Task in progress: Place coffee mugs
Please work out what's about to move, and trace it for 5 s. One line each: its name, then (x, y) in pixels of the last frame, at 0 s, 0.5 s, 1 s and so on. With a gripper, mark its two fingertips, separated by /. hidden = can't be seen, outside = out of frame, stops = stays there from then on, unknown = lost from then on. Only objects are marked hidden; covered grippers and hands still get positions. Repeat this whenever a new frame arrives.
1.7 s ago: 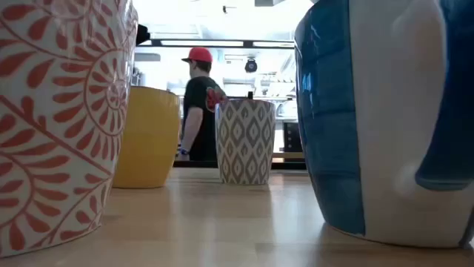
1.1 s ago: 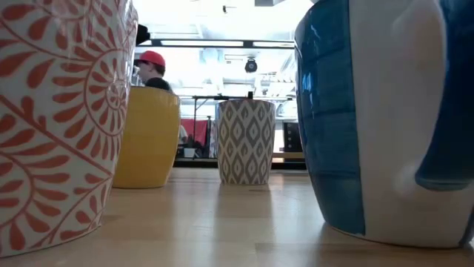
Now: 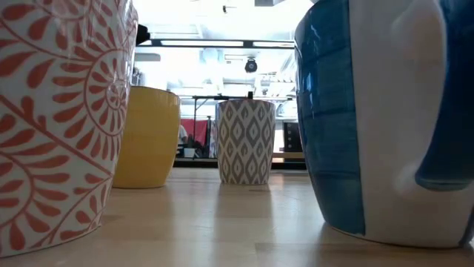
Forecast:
robot's left gripper: (151, 35)/(149, 32) (151, 35)/(149, 32) (151, 35)/(149, 32) (151, 35)/(149, 31) (151, 36)/(149, 32) (152, 29)/(150, 25) (166, 0)/outside outside (166, 49)/(165, 36) (121, 50)/(115, 32) (130, 111)/(129, 105)
robot's right gripper: (371, 67)/(365, 73) (371, 67)/(365, 73) (371, 67)/(365, 73) (370, 67)/(365, 73) (370, 67)/(365, 72) (369, 70)/(364, 77) (352, 32)/(349, 41) (351, 16)/(349, 25) (337, 34)/(337, 40) (345, 46)/(345, 51) (345, 47)/(345, 52)

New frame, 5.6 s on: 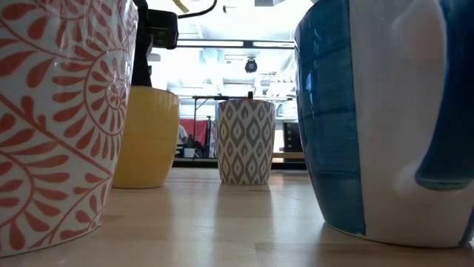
yellow mug: (141, 137) (139, 137) (140, 134) (150, 133) (172, 103) (198, 56) (224, 56) (248, 54) (267, 48) (282, 76) (286, 96)
robot's left gripper: (151, 112)/(151, 105) (146, 138)/(144, 134) (156, 135)/(155, 133) (162, 136)/(162, 136) (178, 103)/(178, 103) (203, 63)/(203, 63) (228, 49)/(228, 49) (254, 57)/(254, 57) (271, 50)/(271, 50) (283, 75)/(283, 75) (288, 93)/(288, 93)
robot's right gripper: (349, 52)/(350, 56) (350, 52)/(350, 57) (352, 55)/(352, 59) (354, 57)/(354, 61) (354, 58)/(354, 61) (362, 32)/(361, 36) (372, 37)/(370, 44) (369, 46)/(368, 52) (370, 49)/(369, 55) (371, 52)/(370, 58) (372, 55)/(371, 60)

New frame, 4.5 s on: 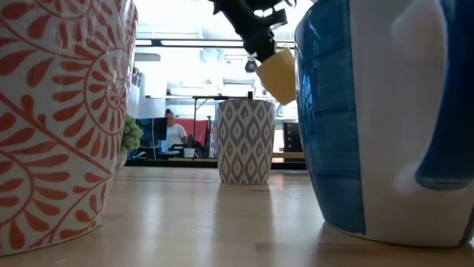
yellow mug: (282, 76) (286, 96) (286, 100) (271, 104) (246, 107) (221, 111) (218, 125) (209, 133) (206, 142) (207, 144) (207, 145)
robot's left gripper: (283, 75)/(283, 75) (288, 93)/(288, 93) (287, 97)/(287, 97) (284, 59)/(284, 59) (224, 56)/(224, 56) (219, 101)/(219, 101) (224, 124)/(224, 124) (216, 132)/(216, 132) (213, 138)/(213, 138) stops

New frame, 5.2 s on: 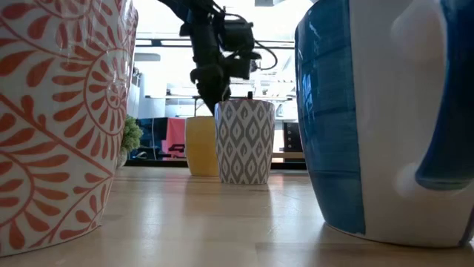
robot's left gripper: (223, 124)/(221, 123) (211, 97)/(210, 94) (173, 45)/(171, 36) (183, 51)/(183, 42) (166, 62)/(166, 56) (155, 61)/(153, 55) (138, 68)/(137, 64) (136, 67)/(134, 62) (132, 69)/(130, 64) stops
robot's right gripper: (371, 52)/(370, 58) (372, 53)/(370, 58) (371, 50)/(369, 56) (348, 46)/(348, 53) (284, 58)/(285, 63) (237, 77)/(238, 80) (217, 86)/(219, 90) (207, 108)/(211, 111) (210, 120)/(214, 121) (207, 138)/(211, 138) (205, 144)/(209, 144)

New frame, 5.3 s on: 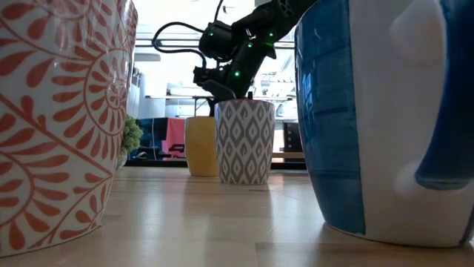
yellow mug: (207, 146) (203, 134) (212, 93) (239, 77) (272, 86) (298, 93) hidden hidden hidden hidden (314, 139)
robot's right gripper: (207, 144)/(208, 144) (203, 137)/(203, 137) (208, 80)/(208, 80) (243, 64)/(243, 64) (285, 62)/(285, 62) (304, 104)/(304, 104) (309, 116)/(309, 116) (321, 120)/(321, 120) (324, 121)/(324, 121) (320, 124)/(320, 124) (312, 131)/(312, 131)

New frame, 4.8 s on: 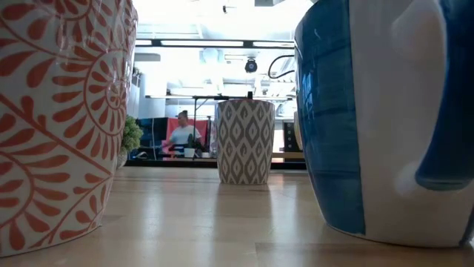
robot's left gripper: (130, 72)/(129, 67) (130, 72)/(129, 67) (130, 72)/(129, 67) (130, 72)/(129, 67) (130, 72)/(129, 67) (130, 72)/(129, 67) (130, 72)/(130, 68) (130, 72)/(130, 68) (151, 51)/(151, 45) outside (210, 14)/(209, 3)
robot's right gripper: (315, 130)/(315, 130) (312, 131)/(312, 131) (310, 133)/(310, 133) (308, 132)/(310, 132) (305, 130)/(309, 130) (294, 104)/(298, 105) (300, 71)/(301, 72) (338, 54)/(338, 58) (364, 58)/(363, 62) (358, 40)/(356, 45) (356, 48)/(355, 52)

